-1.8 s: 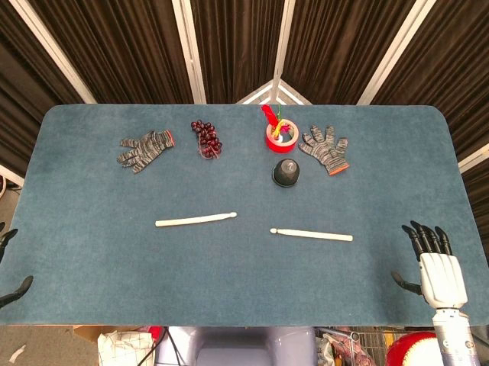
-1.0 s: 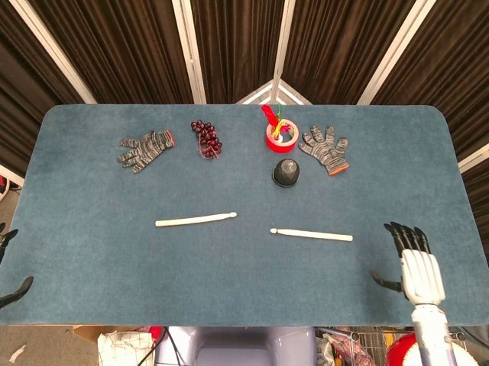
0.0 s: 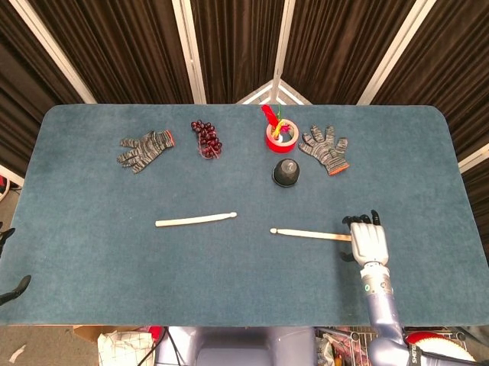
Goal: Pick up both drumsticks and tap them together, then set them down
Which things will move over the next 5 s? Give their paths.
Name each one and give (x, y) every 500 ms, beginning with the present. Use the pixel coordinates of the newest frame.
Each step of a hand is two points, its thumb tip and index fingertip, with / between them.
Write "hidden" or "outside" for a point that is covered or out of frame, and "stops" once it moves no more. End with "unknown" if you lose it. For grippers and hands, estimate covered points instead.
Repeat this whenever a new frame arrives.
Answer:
wooden drumstick: (312, 234) (312, 234) (312, 234) (312, 234) (312, 234) (312, 234) (312, 234) (310, 234) (309, 233) (307, 230) (301, 225)
left robot hand: (29, 276)/(14, 229) (30, 276)/(15, 229) (31, 276)/(17, 229) (33, 275)/(19, 229) (34, 275)/(21, 229) stops
right robot hand: (342, 253)/(344, 221) (338, 249)/(340, 223) (338, 246)/(338, 226) (338, 243)/(337, 228) (338, 242)/(337, 230) (338, 242)/(337, 231) (337, 242)/(337, 231) (336, 242)/(335, 231) (334, 241)/(333, 231) (332, 239)/(331, 229) (326, 236)/(325, 225)

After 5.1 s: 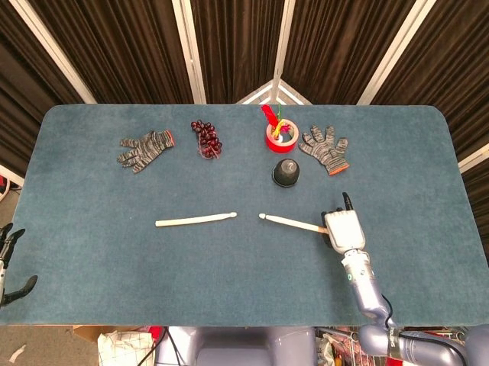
wooden drumstick: (300, 224) (293, 220) (300, 216) (311, 218) (318, 222) (322, 223) (323, 223) (325, 226) (327, 224) (327, 223) (332, 221)
left robot hand: (36, 276)/(24, 230) (37, 275)/(26, 228) (42, 271)/(32, 225) (50, 266)/(40, 220) (67, 253)/(61, 211) (90, 241)/(89, 205) (122, 234)/(124, 201) (143, 233)/(145, 207) (155, 232)/(157, 210) (167, 231)/(169, 213) (172, 230)/(174, 215)
right robot hand: (325, 235)/(323, 224) (318, 232)/(319, 222) (326, 230)/(328, 219) (337, 233)/(339, 223) (343, 239)/(346, 229) (346, 242)/(349, 233) (348, 241)/(351, 232) (348, 246)/(352, 236) (350, 244)/(354, 235) (350, 243)/(354, 233) (355, 242)/(359, 232)

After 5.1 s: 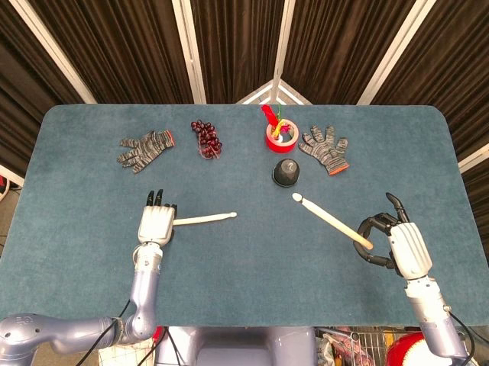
wooden drumstick: (196, 220) (196, 222) (196, 222) (194, 225) (194, 223) (190, 220) (185, 209) (179, 197) (177, 187) (200, 187) (222, 185)
wooden drumstick: (333, 221) (336, 221) (336, 221) (337, 220) (337, 221) (337, 221) (336, 217) (337, 208) (338, 191) (318, 171) (291, 162)
left robot hand: (173, 230)/(175, 216) (177, 230)/(179, 218) (177, 230)/(180, 220) (176, 231)/(178, 221) (176, 230)/(179, 221) (173, 228)/(175, 219) (167, 220)/(170, 211) (157, 209)/(159, 200) (149, 199)/(150, 189) (173, 195)/(173, 187) (200, 194)/(200, 185)
right robot hand: (356, 242)/(360, 232) (358, 241)/(362, 232) (359, 241)/(363, 232) (360, 241)/(364, 231) (360, 241)/(363, 232) (360, 241)/(364, 231) (359, 238)/(362, 228) (360, 230)/(363, 220) (360, 214)/(365, 204) (340, 195)/(344, 185) (316, 188)/(319, 177)

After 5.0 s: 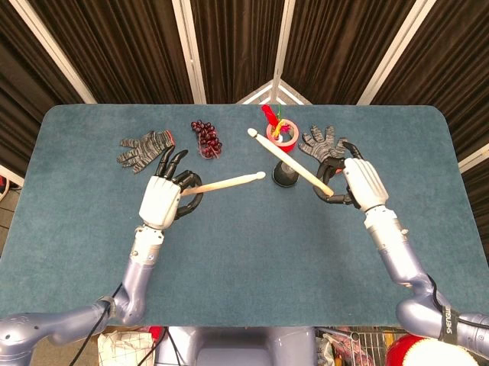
wooden drumstick: (222, 185) (242, 188) (254, 193) (255, 193) (254, 195) (257, 199) (246, 197) (195, 192) (152, 201) (155, 214) (160, 224)
wooden drumstick: (291, 162) (279, 174) (269, 179) (266, 186) (263, 191) (263, 191) (278, 181) (311, 182) (319, 200) (322, 218) (323, 226)
left robot hand: (200, 194)/(200, 185) (222, 197)/(222, 188) (232, 201)/(232, 193) (236, 202)/(235, 193) (236, 203)/(235, 194) (239, 205)/(239, 196) (229, 202)/(228, 194) (169, 195)/(169, 187) (126, 206)/(126, 197) (131, 218)/(133, 209) (134, 226)/(139, 215)
right robot hand: (316, 188)/(319, 177) (305, 197)/(308, 187) (296, 203)/(299, 193) (294, 209)/(297, 198) (293, 213)/(295, 202) (293, 213)/(295, 202) (308, 204)/(310, 193) (337, 203)/(340, 193) (345, 218)/(348, 207) (346, 232)/(348, 221) (346, 239)/(348, 227)

